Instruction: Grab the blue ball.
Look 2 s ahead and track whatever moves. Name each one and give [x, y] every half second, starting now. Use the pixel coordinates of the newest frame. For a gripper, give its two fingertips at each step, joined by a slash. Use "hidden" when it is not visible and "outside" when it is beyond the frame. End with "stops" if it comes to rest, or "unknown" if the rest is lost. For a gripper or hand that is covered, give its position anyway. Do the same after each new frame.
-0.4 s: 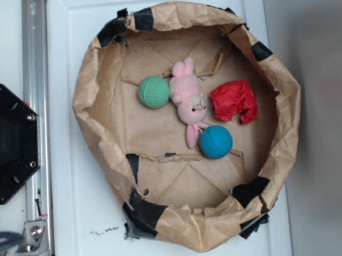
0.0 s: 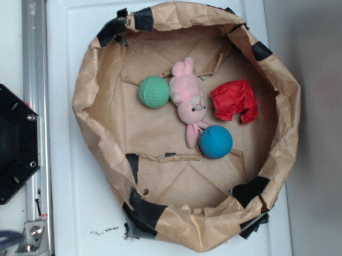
crumpled red paper: [234, 101] [234, 101] [234, 101] [233, 86] [232, 76]
black robot gripper: outside [145, 75]/[131, 117] [207, 93]/[190, 136] [214, 100]/[197, 139] [215, 97]/[198, 135]

